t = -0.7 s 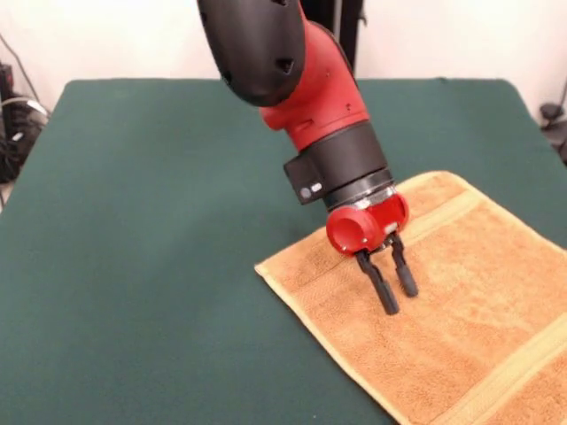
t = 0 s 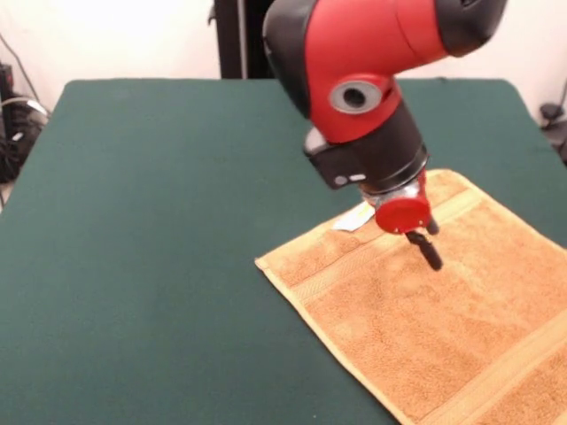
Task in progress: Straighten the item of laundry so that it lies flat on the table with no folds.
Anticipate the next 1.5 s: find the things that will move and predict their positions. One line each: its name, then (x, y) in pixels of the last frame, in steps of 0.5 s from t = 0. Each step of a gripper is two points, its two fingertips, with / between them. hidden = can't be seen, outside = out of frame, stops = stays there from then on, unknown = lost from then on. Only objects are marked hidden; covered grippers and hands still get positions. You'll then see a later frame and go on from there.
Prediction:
orange towel: (455, 304) (453, 303) (449, 303) (423, 302)
robot gripper: (438, 267)/(434, 232) (380, 276)/(393, 240) (375, 278)/(387, 243) (346, 276)/(365, 240)

